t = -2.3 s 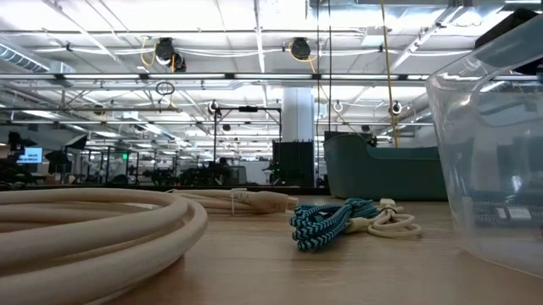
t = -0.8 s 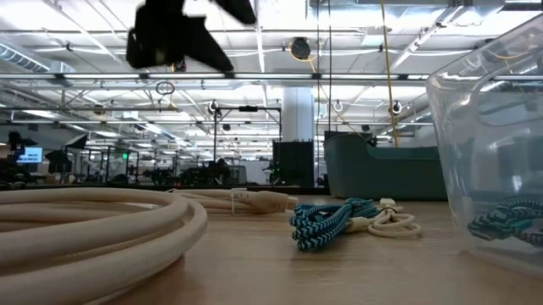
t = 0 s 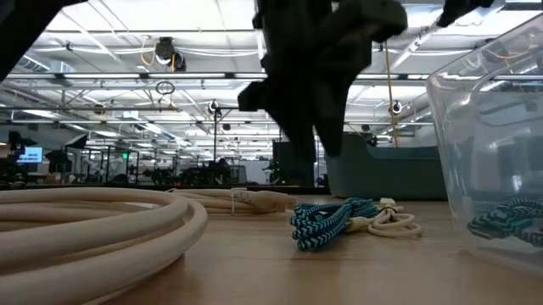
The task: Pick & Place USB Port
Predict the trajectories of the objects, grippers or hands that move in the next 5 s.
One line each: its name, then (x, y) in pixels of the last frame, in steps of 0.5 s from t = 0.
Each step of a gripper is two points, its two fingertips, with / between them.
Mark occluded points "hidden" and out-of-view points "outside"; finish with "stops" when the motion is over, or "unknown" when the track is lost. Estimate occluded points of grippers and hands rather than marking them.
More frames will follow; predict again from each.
blue braided cable: (333, 222) (333, 222) (333, 222) (326, 221) (330, 172) (341, 80) hidden hidden hidden hidden hidden
thin white cable with black tie: (384, 221) (384, 221) (384, 221) (389, 223) (399, 225) stops
robot's left gripper: (310, 156)/(330, 150) (312, 165)/(344, 151) (309, 188)/(348, 176) (302, 220)/(338, 217) (325, 174)/(330, 172) (331, 38)/(333, 37) outside outside outside outside outside
robot's right gripper: (446, 11)/(442, 25) (469, 42)/(469, 47) (462, 37)/(462, 43) (458, 33)/(459, 41) (456, 31)/(457, 39) (439, 18)/(441, 29) outside outside outside outside outside

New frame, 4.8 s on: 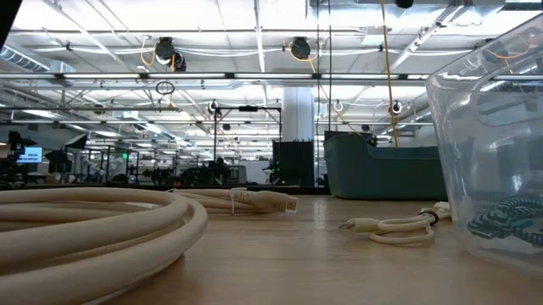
robot's left gripper: outside outside outside outside outside outside outside outside outside outside (205, 25)/(215, 19)

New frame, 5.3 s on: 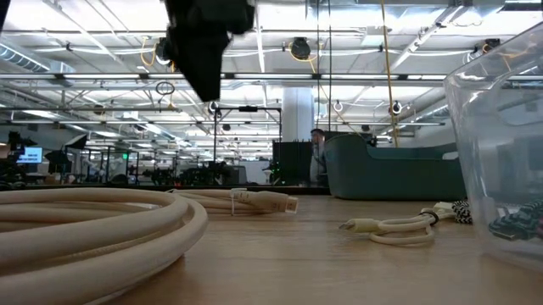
thick white cable with white tie: (222, 202) (222, 202) (222, 202) (222, 202) (222, 202) (223, 202) (234, 177) (283, 100) (326, 49) (350, 21) (364, 6)
robot's left gripper: (208, 103)/(215, 101) (216, 128)/(209, 121) (190, 181)/(170, 181) (190, 186)/(170, 188) (199, 191)/(180, 195) (196, 208)/(177, 212) (205, 198)/(203, 199) (308, 92)/(309, 91) (346, 27)/(348, 24) outside outside
robot's right gripper: outside outside (399, 14)/(400, 31) (394, 7)/(396, 26) (392, 7)/(394, 26) (393, 5)/(394, 25) (392, 7)/(394, 27) (384, 15)/(387, 36) outside outside outside

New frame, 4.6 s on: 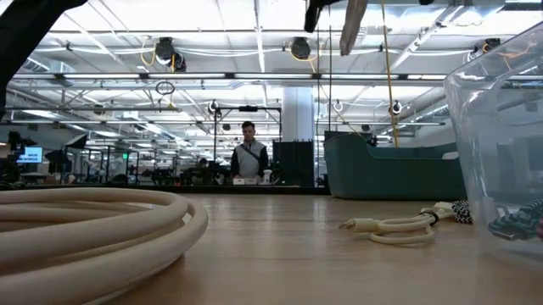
thick white cable with white tie: (355, 15) (367, 3) (367, 3) (368, 3) (370, 3) (369, 2) (370, 2) (383, 5) (398, 45) (404, 74) (409, 109)
robot's right gripper: outside outside outside outside outside outside outside outside (385, 21)/(386, 24) (385, 64)/(386, 65) (392, 108)/(393, 108)

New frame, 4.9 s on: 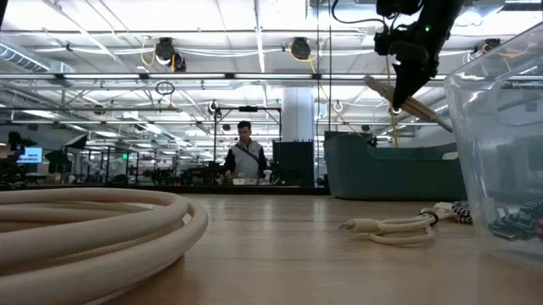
thin white cable with black tie: (399, 225) (399, 225) (399, 225) (399, 225) (399, 225) (399, 225) (399, 225) (399, 225) (399, 225) (407, 226) (418, 227)
thick white cable with white tie: (409, 103) (411, 131) (412, 144) (411, 154) (411, 161) stops
robot's right gripper: (394, 104)/(395, 104) (403, 131)/(404, 131) (408, 152)/(409, 152) (419, 156)/(421, 154) (389, 122)/(394, 122) outside/(338, 14) outside outside outside outside outside

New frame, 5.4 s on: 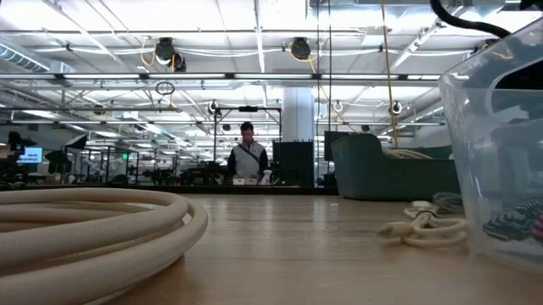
teal braided cable: (519, 224) (519, 224) (519, 224) (519, 224) (519, 224) (522, 225) (533, 228) stops
clear plastic bin: (501, 147) (501, 147) (501, 147) (501, 147) (501, 147) (504, 148) (515, 151) stops
robot's left gripper: outside outside outside outside outside outside outside outside outside (129, 23)/(127, 2) (137, 110)/(128, 58)
robot's right gripper: outside (465, 124)/(465, 125) outside outside outside outside outside outside outside outside outside

